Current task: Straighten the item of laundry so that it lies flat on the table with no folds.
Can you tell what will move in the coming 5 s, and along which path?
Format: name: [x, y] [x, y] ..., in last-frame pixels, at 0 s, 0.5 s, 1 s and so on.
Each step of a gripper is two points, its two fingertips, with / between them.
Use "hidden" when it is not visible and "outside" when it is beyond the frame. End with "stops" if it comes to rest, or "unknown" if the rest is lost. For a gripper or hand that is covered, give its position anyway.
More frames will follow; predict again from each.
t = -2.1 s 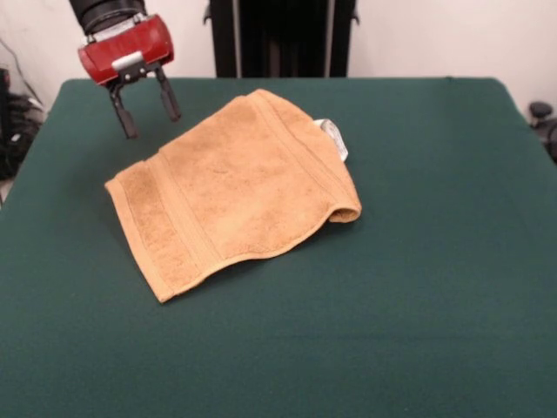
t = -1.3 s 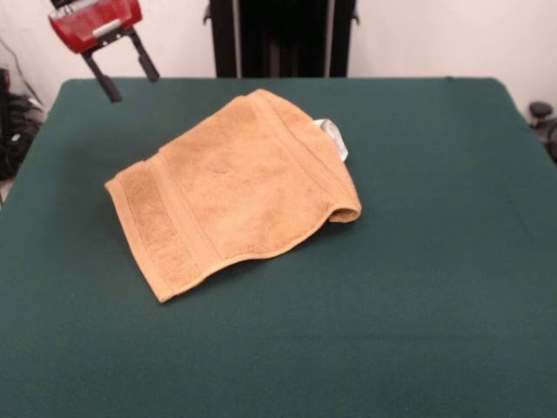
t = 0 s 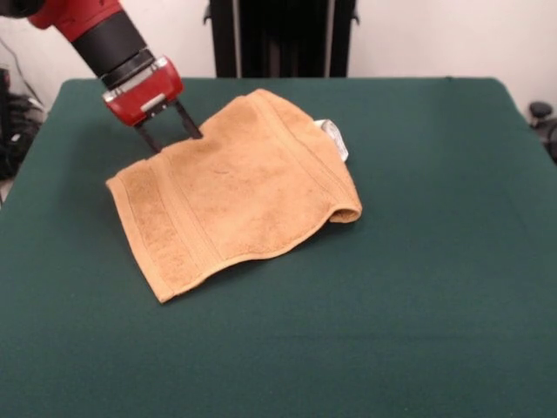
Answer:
orange towel: [231, 192] [231, 193] [230, 194] [231, 194] [238, 171] [229, 129] [223, 125] stops
gripper: [195, 139]/[171, 155] [193, 142]/[168, 157] [172, 155]/[172, 155] [174, 157]/[174, 157] [194, 120]/[194, 120] [204, 65]/[204, 65] [199, 38]/[175, 33] [194, 15]/[171, 8] [178, 50]/[159, 45] [128, 57]/[106, 57] [141, 70]/[114, 74]

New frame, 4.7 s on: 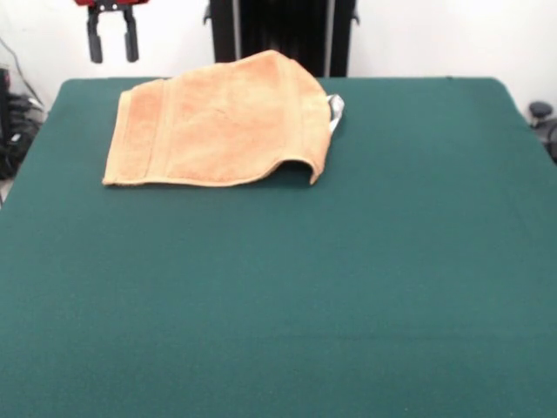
gripper: [126, 59]/[101, 60] [159, 79]/[133, 86] [204, 92]/[180, 107] [220, 96]/[196, 112] [262, 109]/[238, 124] [256, 128]/[231, 138] [271, 140]/[246, 151] [291, 139]/[266, 151] [313, 137]/[289, 151] [302, 146]/[278, 159] [253, 157]/[223, 165]

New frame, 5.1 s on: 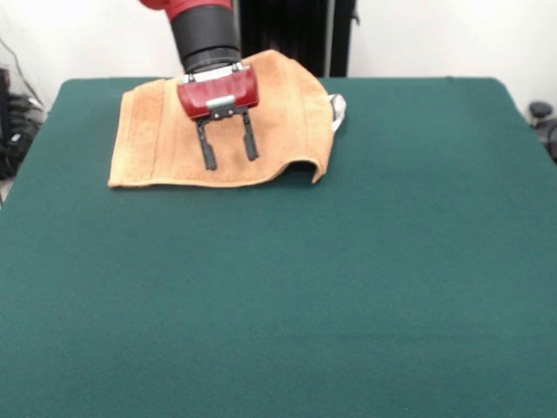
gripper: [251, 157]/[221, 165] [226, 156]/[195, 162] [240, 141]/[215, 153] [239, 143]/[215, 156] [238, 151]/[211, 162] [237, 166]/[208, 171] [237, 167]/[208, 171] [237, 167]/[209, 171] [238, 166]/[210, 173] [234, 164]/[208, 173] [234, 162]/[208, 172]

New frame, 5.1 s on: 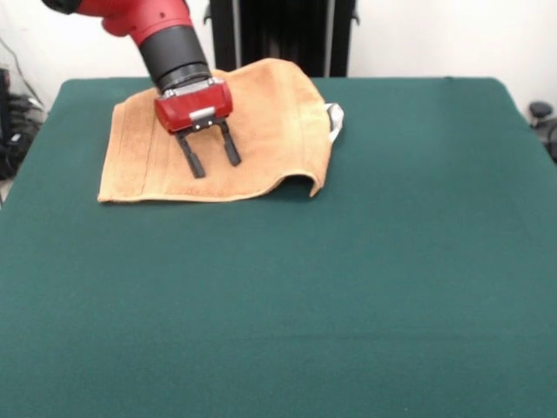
gripper: [234, 163]/[208, 172] [223, 159]/[195, 168] [192, 167]/[162, 176] [217, 154]/[193, 168] [238, 137]/[217, 156] [240, 111]/[221, 131] [237, 77]/[220, 99] [234, 44]/[219, 67] outside/[196, 23] [146, 36]/[125, 53] [73, 61]/[46, 69]

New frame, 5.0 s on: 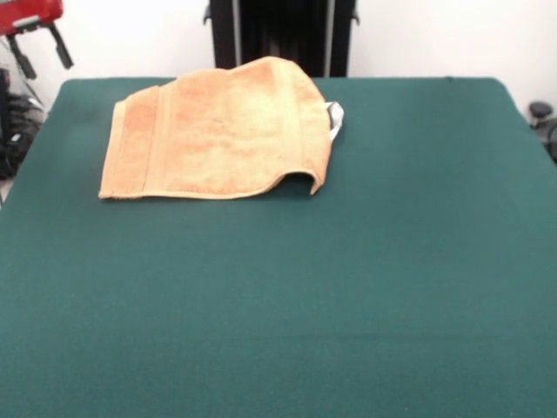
gripper: [65, 65]/[37, 73] [65, 89]/[36, 97] [78, 94]/[49, 104] [109, 99]/[81, 111] [127, 97]/[103, 111] [159, 82]/[139, 100] [178, 60]/[161, 81] [176, 53]/[160, 73] [158, 53]/[142, 71] [141, 69]/[122, 84] [118, 77]/[95, 89]

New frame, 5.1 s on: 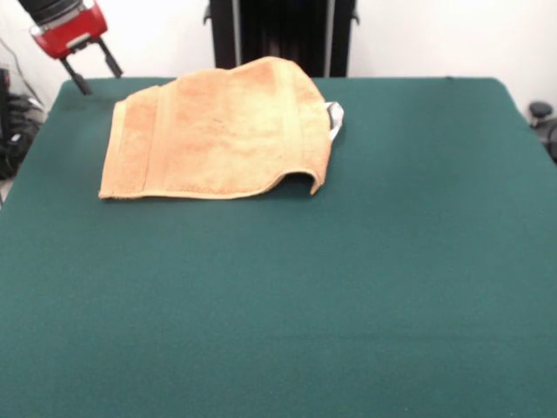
gripper: [117, 76]/[94, 89] [109, 74]/[85, 87] [120, 85]/[97, 98] [132, 93]/[109, 107] [137, 92]/[114, 106] [149, 82]/[127, 98] [157, 77]/[136, 94] [160, 75]/[140, 92] [160, 76]/[140, 94] [167, 88]/[146, 105] [170, 91]/[150, 109]

